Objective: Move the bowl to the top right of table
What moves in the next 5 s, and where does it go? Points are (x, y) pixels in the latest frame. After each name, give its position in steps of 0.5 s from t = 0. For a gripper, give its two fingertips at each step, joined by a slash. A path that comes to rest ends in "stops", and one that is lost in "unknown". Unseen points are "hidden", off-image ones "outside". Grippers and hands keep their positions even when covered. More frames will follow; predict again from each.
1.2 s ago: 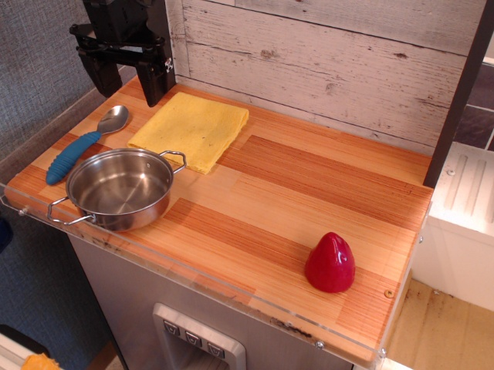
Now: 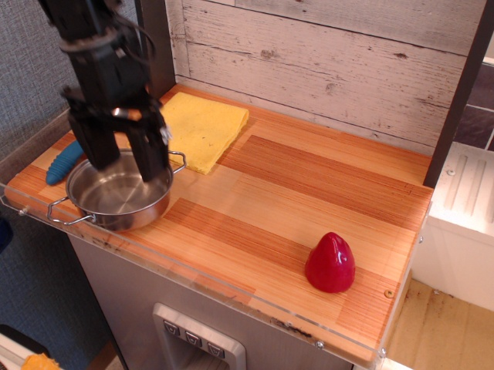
steel bowl with two handles: (120, 190) (123, 188) (128, 191) (130, 196) (128, 195) (122, 193) (146, 181) (196, 169) (282, 164) (312, 160) (330, 172)
black robot gripper: (104, 167)/(152, 180) (121, 211)/(168, 231) (126, 227)/(173, 250) (124, 217)/(171, 239) (132, 219)/(163, 236) (143, 216)/(158, 225) (171, 193)/(183, 199) (221, 171)/(231, 176) (306, 171)/(318, 176) (339, 174)/(351, 180) (340, 187)/(375, 201)

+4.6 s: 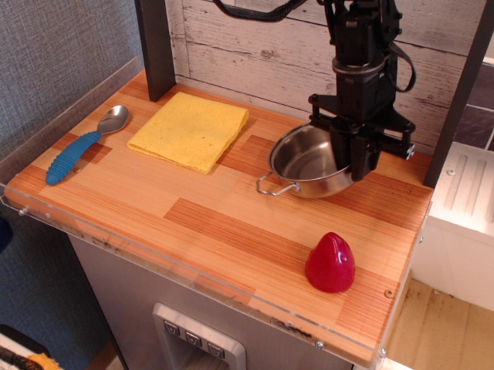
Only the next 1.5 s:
steel bowl with two handles: (318, 160) (330, 172) stops
black robot gripper: (345, 174)/(358, 180) (318, 170)/(356, 184) (208, 86)/(261, 99) (136, 86)/(184, 95)

